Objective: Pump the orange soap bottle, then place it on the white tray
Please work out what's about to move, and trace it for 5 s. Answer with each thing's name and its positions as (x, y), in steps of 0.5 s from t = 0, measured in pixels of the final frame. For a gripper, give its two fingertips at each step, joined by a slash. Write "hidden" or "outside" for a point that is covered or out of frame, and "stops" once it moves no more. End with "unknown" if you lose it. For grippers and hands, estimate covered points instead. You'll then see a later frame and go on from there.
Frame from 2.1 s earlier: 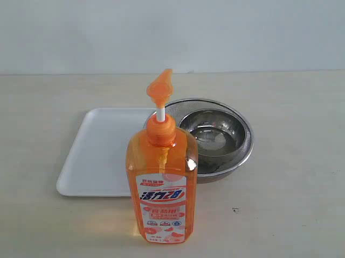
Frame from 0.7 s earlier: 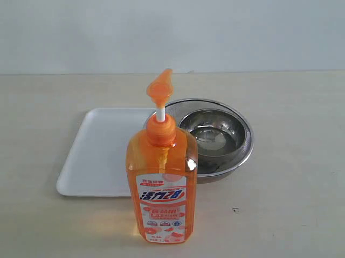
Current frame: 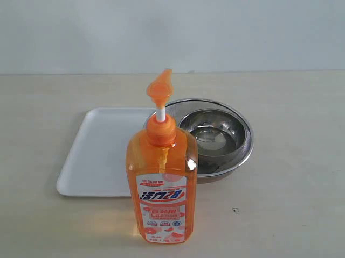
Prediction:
robot's left gripper: outside outside (48, 63)/(49, 66) (78, 152)/(80, 155) (101, 174)/(103, 181) (94, 145)/(115, 192) (98, 162)/(116, 209) (112, 174)/(120, 235) (114, 176)/(121, 236) (114, 162)/(127, 215) (134, 102)/(132, 143)

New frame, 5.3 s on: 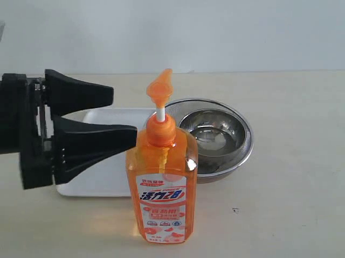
robot's left gripper: (116, 93)/(137, 131) (56, 89)/(97, 91) (124, 125)/(133, 168) (122, 122)/(134, 157) (113, 177)/(118, 236) (49, 118)/(91, 132) (31, 98)/(79, 122) (10, 90)/(66, 108) (48, 95)/(96, 117) (65, 117)/(108, 141) (66, 125)/(109, 152)

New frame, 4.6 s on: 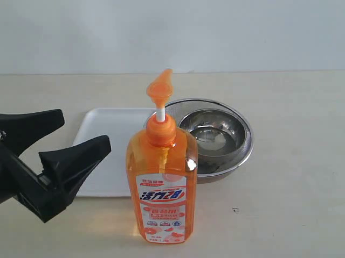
orange soap pump bottle: (162, 172) (162, 172) (162, 172) (162, 172) (162, 172) (162, 172) (162, 172) (168, 174) (182, 181) (196, 187) (197, 186)
robot's left gripper: (65, 116)/(108, 141) (67, 134)/(109, 164) (77, 154)/(115, 193) (86, 149)/(121, 201) (89, 150)/(124, 201) (90, 142)/(126, 195) (111, 153)/(143, 209) (120, 140)/(152, 189) (154, 145)/(181, 194) (170, 164)/(191, 224) (170, 161)/(190, 221)

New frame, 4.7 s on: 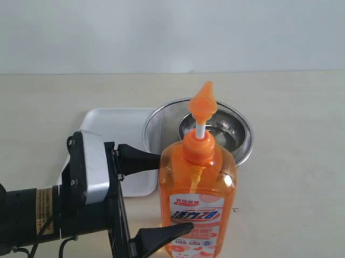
orange soap pump bottle: (197, 187) (197, 186) (198, 181) (200, 178) (201, 178) (203, 174) (212, 171) (227, 179) stops
robot's left gripper: (170, 163)/(191, 224) (167, 157)/(189, 215) (166, 154)/(188, 213) (175, 156)/(196, 212) (168, 159)/(188, 222) (155, 127)/(180, 181) (179, 152)/(197, 216) (193, 191)/outside (176, 146)/(197, 205) (189, 153)/(210, 212) (194, 146)/(216, 204)

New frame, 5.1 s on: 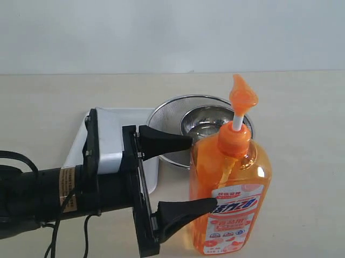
orange soap pump bottle: (229, 180) (229, 180) (229, 180) (235, 184) (241, 187) (268, 153) (315, 73) (317, 69) (309, 97) (305, 105) (304, 106)
robot's left gripper: (194, 144)/(216, 201) (194, 141)/(221, 206) (204, 144)/(230, 206) (216, 149)/(242, 210) (231, 156)/(251, 195) (288, 151)/(311, 198) (332, 22)/outside (343, 29)/outside (315, 70)/(343, 89) (306, 82)/(335, 97) (309, 69)/outside

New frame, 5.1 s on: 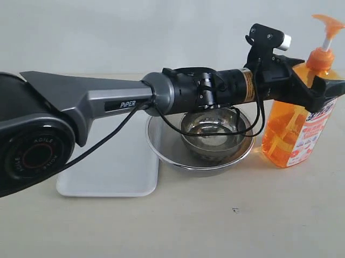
robot's left gripper: (309, 66)/outside (312, 50)/outside (320, 43)/outside (293, 101)/(317, 110) (288, 134)/(300, 187) (215, 239)/outside outside outside outside outside (150, 244)/outside

